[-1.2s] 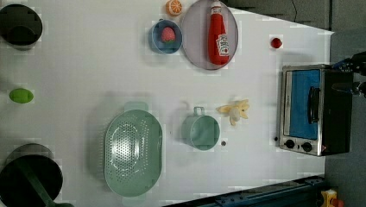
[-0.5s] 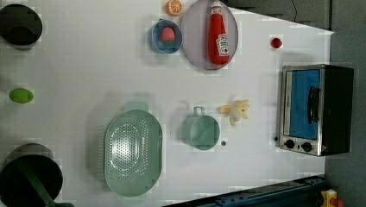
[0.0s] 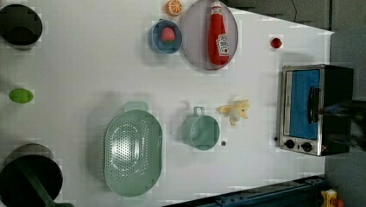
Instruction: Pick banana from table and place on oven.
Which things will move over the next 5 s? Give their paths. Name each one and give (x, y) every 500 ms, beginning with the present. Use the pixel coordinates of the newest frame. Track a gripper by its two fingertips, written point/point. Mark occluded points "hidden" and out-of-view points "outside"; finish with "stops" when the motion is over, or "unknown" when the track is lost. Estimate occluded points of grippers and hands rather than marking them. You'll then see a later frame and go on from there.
peeled toy banana: (234, 112) (234, 112) (234, 112) (235, 112) (238, 110) (250, 103) (291, 105) (331, 109) (355, 110) (360, 113) (353, 117)
black robot gripper: (319, 112)/(328, 137) (264, 108)/(278, 129) (250, 97)/(262, 115) (233, 105)/(246, 120) (228, 109)/(240, 119) (242, 105)/(251, 111) (282, 105)/(290, 111) (321, 107)/(329, 114) (346, 108)/(354, 113) (352, 111)/(359, 116) (346, 114)/(355, 121)

